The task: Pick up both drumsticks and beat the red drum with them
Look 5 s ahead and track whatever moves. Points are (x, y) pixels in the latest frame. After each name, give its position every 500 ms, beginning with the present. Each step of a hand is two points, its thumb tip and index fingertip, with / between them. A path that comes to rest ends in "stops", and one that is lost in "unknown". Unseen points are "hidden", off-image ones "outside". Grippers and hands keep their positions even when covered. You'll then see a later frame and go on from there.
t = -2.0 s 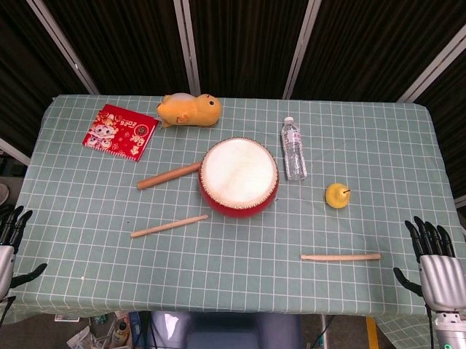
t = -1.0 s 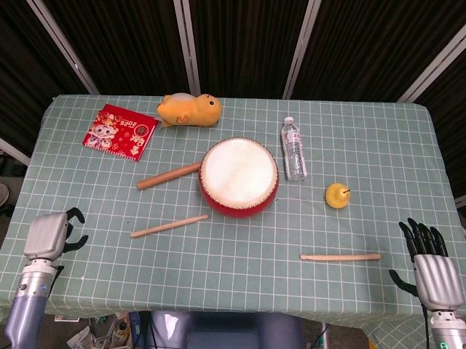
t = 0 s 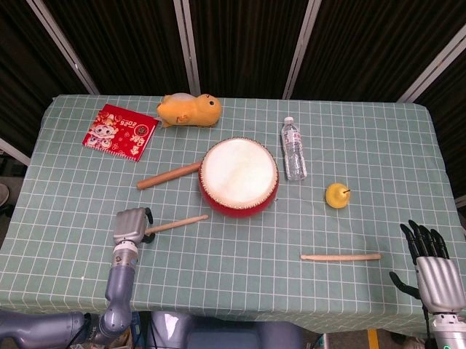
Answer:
light wooden drumstick: (170, 226) (169, 226) (156, 217) (138, 206) (135, 207) (136, 208) (138, 208) (142, 200) (156, 178) (169, 154) (172, 147)
light wooden drumstick: (341, 257) (341, 257) (341, 257) (341, 257) (341, 257) (341, 257) (339, 253) (333, 242) (340, 209) (330, 177) (303, 167)
left robot hand: (154, 233)/(151, 222) (152, 232)/(150, 225) (135, 222)/(135, 215) (114, 211)/(113, 204) (111, 212)/(110, 204) (112, 213)/(111, 206) (114, 213)/(113, 205) (117, 204)/(117, 197) (131, 181)/(131, 173) (144, 157)/(145, 149) (148, 149)/(149, 141)
right robot hand: (390, 273)/(401, 224) (391, 273)/(403, 224) (385, 270)/(392, 230) (366, 265)/(369, 248) (355, 262)/(358, 249) (361, 262)/(363, 251) (363, 262)/(365, 254) (357, 252)/(360, 246) (365, 223)/(369, 215) (353, 190)/(358, 182) (328, 178)/(331, 170)

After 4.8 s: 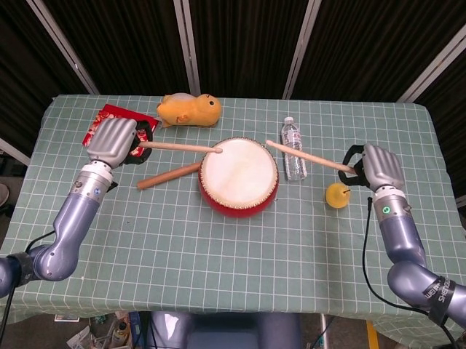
light wooden drumstick: (174, 147) (170, 146) (169, 142) (212, 151) (202, 167) (186, 127) (168, 107) (171, 121) (195, 149) (192, 158) (175, 177)
light wooden drumstick: (316, 159) (283, 179) (293, 153) (327, 150) (339, 152) (313, 156) (296, 168) (304, 170) (332, 154) (350, 156) (357, 188)
left robot hand: (149, 148)/(151, 140) (146, 149)/(146, 142) (144, 145)/(145, 137) (190, 152)/(191, 145) (179, 169)/(180, 162) (161, 131)/(161, 123) (142, 113)/(142, 104) (146, 125)/(146, 117) (172, 150)/(173, 142) (171, 159)/(172, 152) (151, 178)/(152, 170)
right robot hand: (341, 172)/(344, 164) (308, 188)/(310, 180) (317, 164)/(320, 157) (349, 164)/(352, 157) (360, 167)/(365, 159) (337, 169)/(340, 162) (322, 177)/(325, 170) (331, 178)/(334, 170) (357, 167)/(361, 160) (375, 170)/(379, 163) (383, 200)/(386, 193)

